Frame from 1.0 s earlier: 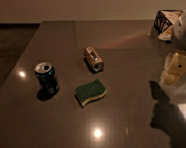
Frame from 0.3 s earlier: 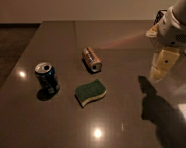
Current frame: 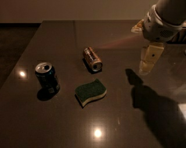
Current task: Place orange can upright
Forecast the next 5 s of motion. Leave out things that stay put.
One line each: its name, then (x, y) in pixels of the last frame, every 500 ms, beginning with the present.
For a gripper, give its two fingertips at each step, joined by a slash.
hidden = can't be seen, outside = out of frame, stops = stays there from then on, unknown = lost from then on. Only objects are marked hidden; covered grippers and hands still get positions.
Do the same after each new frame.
orange soda can: (93, 59) (94, 59) (95, 59) (94, 59) (93, 59) (94, 59) (96, 59) (99, 58) (101, 55) (103, 50) (102, 49)
robot gripper: (132, 31)/(143, 73) (114, 31)/(135, 68) (98, 34)/(128, 66) (82, 42)/(119, 68) (74, 49)/(115, 65) (74, 54)/(112, 63) (83, 59)/(110, 63) (90, 61)/(109, 63) (94, 59)/(110, 62) (95, 49)/(108, 57) (95, 44)/(104, 56)

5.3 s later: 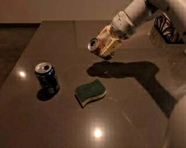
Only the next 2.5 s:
orange soda can: (101, 49) (98, 51) (96, 52) (95, 52) (94, 53) (93, 53)
robot gripper: (96, 41)/(101, 55) (93, 44)/(95, 56) (92, 45)/(91, 55) (91, 45)/(90, 55) (91, 46)/(89, 54) (91, 47)/(89, 54)

